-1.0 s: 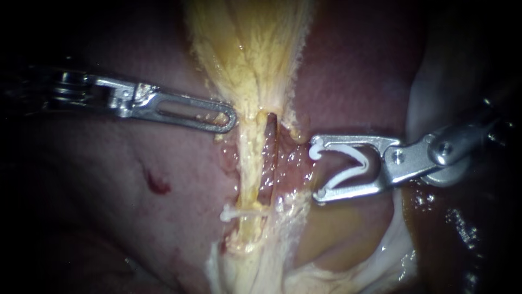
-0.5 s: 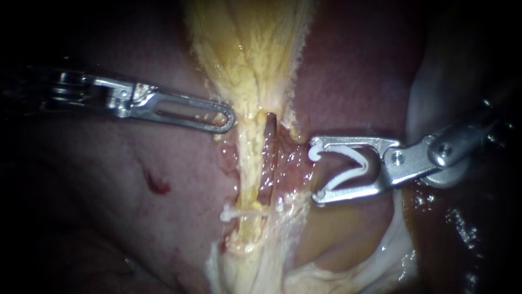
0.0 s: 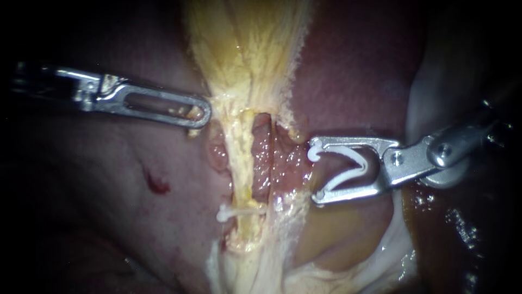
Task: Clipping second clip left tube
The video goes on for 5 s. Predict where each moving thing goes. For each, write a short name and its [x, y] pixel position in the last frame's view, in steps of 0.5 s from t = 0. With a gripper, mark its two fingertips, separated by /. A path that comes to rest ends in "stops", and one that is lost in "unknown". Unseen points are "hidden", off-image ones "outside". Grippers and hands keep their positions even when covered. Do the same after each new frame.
white surgical clip: [339, 167] [339, 167] [325, 173] [296, 184] [278, 187] [272, 188] [270, 189] [261, 193] [248, 202] [235, 207] [225, 211]
translucent locked surgical clip: [241, 212] [231, 209] [231, 210] [233, 211] [233, 212] [233, 212] [234, 212] [233, 212] [233, 213] [229, 215] [227, 217]
left gripper: [211, 112]/[208, 116] [182, 109]/[179, 114] [183, 114]/[180, 117] [185, 115]/[182, 119] [187, 116]/[184, 120] [188, 117]/[185, 121] [189, 118]/[186, 121] [191, 119]/[187, 122] [191, 119]/[188, 122] [193, 118]/[189, 121] [195, 117]/[192, 120]
right gripper: [311, 141]/[313, 199] [310, 141]/[312, 199] [296, 148]/[298, 206] [269, 160]/[269, 215] [253, 165]/[251, 217] [248, 167]/[245, 215] [246, 168]/[244, 214] [237, 172]/[237, 218] [224, 180]/[225, 230] [210, 187]/[212, 236] [200, 193]/[204, 240]

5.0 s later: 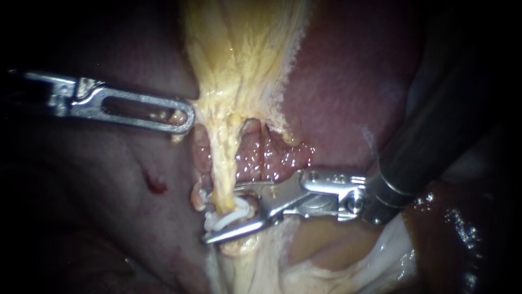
white surgical clip: [225, 211] [222, 214] [217, 229] [213, 236] [213, 237] [215, 237] [217, 238] [218, 236] stops
translucent locked surgical clip: [227, 217] [226, 216] [222, 228] [220, 234] [219, 235] [221, 236] [222, 237] [225, 236] [227, 234] stops
right gripper: [200, 193]/[204, 240] [195, 198]/[200, 243] [189, 209]/[196, 260] [184, 216]/[192, 269] [184, 218]/[192, 269] [185, 220]/[194, 267] [186, 222]/[195, 266] [188, 225]/[196, 259] [190, 229]/[196, 251] [191, 232]/[196, 247] [193, 234]/[197, 247]

